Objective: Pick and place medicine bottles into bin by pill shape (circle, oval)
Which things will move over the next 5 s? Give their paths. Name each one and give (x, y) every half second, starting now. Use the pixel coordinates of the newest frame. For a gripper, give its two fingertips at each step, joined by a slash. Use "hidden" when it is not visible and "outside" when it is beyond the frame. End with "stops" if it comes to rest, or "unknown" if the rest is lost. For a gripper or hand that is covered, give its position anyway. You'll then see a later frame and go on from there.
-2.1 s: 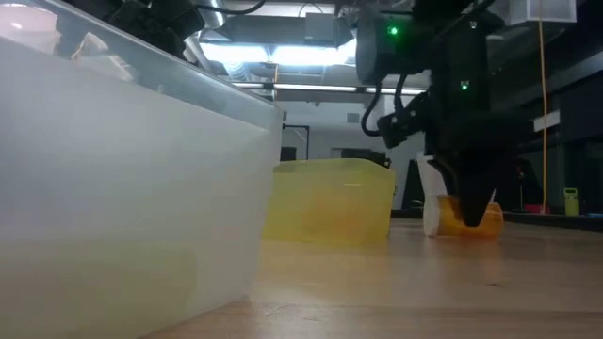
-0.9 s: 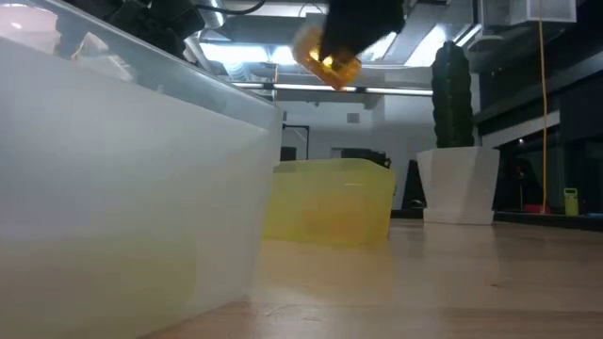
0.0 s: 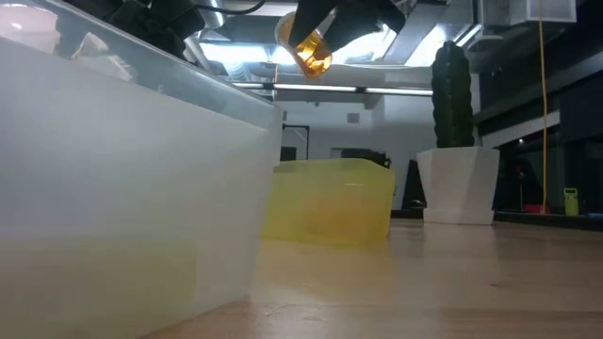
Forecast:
robot's right gripper: (292, 47)/(314, 57) (283, 42)/(309, 57) (281, 44)/(311, 61) (293, 55)/(322, 67) (318, 79)/(345, 85) (349, 154)/(374, 152) (343, 183)/(367, 181) (348, 203)/(370, 200) (344, 212)/(367, 213) (345, 210)/(365, 210) (332, 200)/(348, 201)

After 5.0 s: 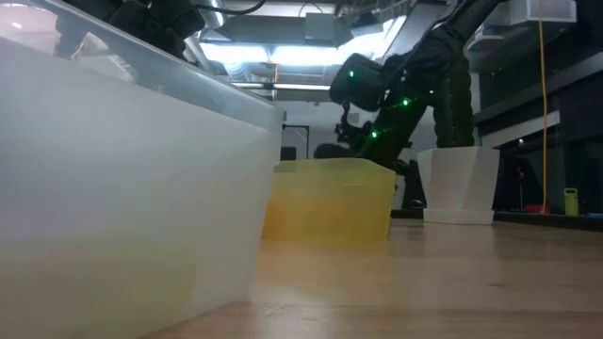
orange pill bottle with white cap: hidden (306, 108) (290, 69) (280, 53) (276, 45) (275, 34) (272, 22) (268, 13) hidden hidden hidden
robot's right gripper: (332, 200)/(348, 201) (305, 129)/(320, 137) (280, 66)/(294, 83) (276, 57)/(287, 79) (276, 48)/(284, 75) (279, 39)/(284, 67) (275, 26)/(278, 54) (271, 17)/(274, 45) (269, 26)/(278, 54) (270, 28)/(279, 57) (271, 36)/(283, 64)

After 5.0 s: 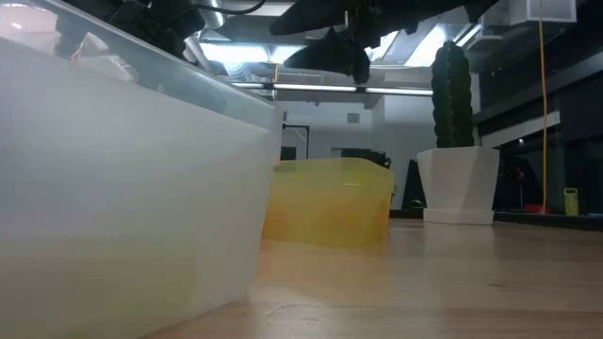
orange pill bottle with white cap: hidden hidden hidden hidden (378, 212) (373, 211) (334, 164) (302, 99) hidden hidden hidden
robot's right gripper: (271, 36)/(283, 64) (330, 137)/(354, 146) (345, 161)/(369, 167) (347, 189)/(370, 192) (350, 207)/(373, 208) (352, 203)/(368, 203) (317, 156)/(332, 160) (286, 90)/(296, 106) (285, 86)/(297, 106) (286, 87)/(297, 107) (298, 111)/(315, 124)

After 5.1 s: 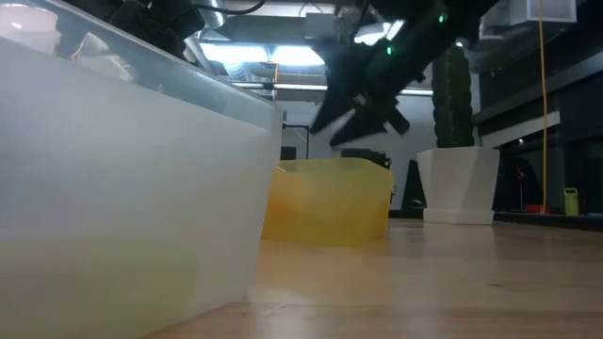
robot's left gripper: (223, 104)/(215, 95) (223, 104)/(215, 95) (223, 103)/(215, 94) (238, 67)/(231, 59) (204, 42)/(200, 28) (180, 62)/(177, 48) (171, 71)/(166, 56) (168, 78)/(160, 61) (163, 96)/(150, 83) stops
robot's right gripper: (308, 128)/(326, 140) (321, 170)/(340, 177) (321, 163)/(339, 169) (332, 97)/(343, 103) (361, 91)/(370, 94) (362, 94)/(371, 96) (356, 88)/(366, 91) (353, 84)/(363, 87) (349, 82)/(357, 87) (342, 72)/(352, 79) (336, 50)/(338, 65)

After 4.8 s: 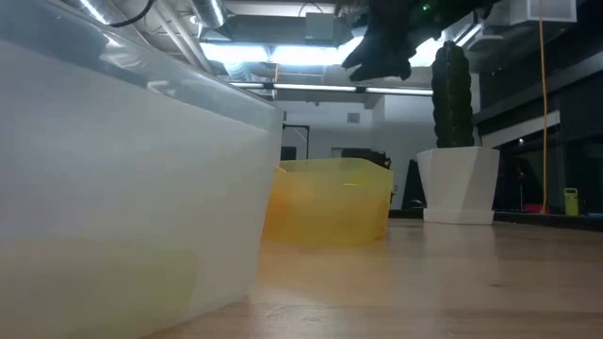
robot's right gripper: (339, 64)/(345, 76) (331, 37)/(329, 55) (362, 56)/(348, 76) (427, 37)/(405, 60) (502, 18)/(466, 43) (533, 28)/(493, 51) (554, 39)/(506, 58) (550, 44)/(504, 65) stops

